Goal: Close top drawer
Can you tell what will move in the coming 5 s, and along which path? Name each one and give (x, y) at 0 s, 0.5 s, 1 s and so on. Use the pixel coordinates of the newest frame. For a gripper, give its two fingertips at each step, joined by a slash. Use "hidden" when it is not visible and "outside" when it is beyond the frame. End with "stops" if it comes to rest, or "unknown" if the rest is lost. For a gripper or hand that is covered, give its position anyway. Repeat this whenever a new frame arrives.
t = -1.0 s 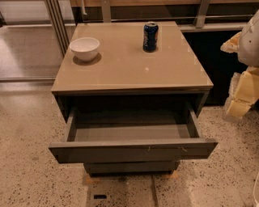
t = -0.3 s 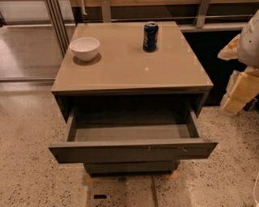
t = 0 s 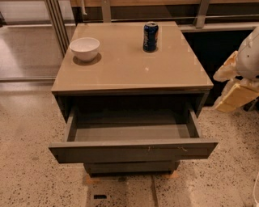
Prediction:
grey top drawer: (133, 132) (133, 132) (133, 132) (133, 132) (133, 132) (133, 132) (133, 132) (133, 132) (133, 131) (133, 126) (132, 121)
robot gripper with yellow fingers: (214, 78)/(215, 108) (195, 112)/(196, 121) (180, 134)/(180, 138) (166, 152)/(167, 155) (161, 159)/(163, 163) (158, 160)/(159, 163) (154, 160)/(155, 163) (154, 158)/(155, 161) (155, 152)/(155, 155) (156, 147)/(157, 150) (157, 142)/(158, 146)

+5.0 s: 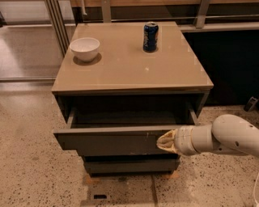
grey top drawer: (132, 121) (132, 117) (132, 116) (132, 115) (132, 114) (132, 111) (132, 108) stops
robot gripper with yellow fingers: (157, 142)/(158, 146) (159, 137)/(159, 141) (160, 134)/(160, 138) (161, 133)/(161, 137) (161, 130)/(161, 134) (162, 125)/(162, 130) (162, 122)/(161, 126) (160, 121)/(160, 125) (159, 120)/(159, 125) (164, 119)/(164, 124) (168, 118)/(168, 123)

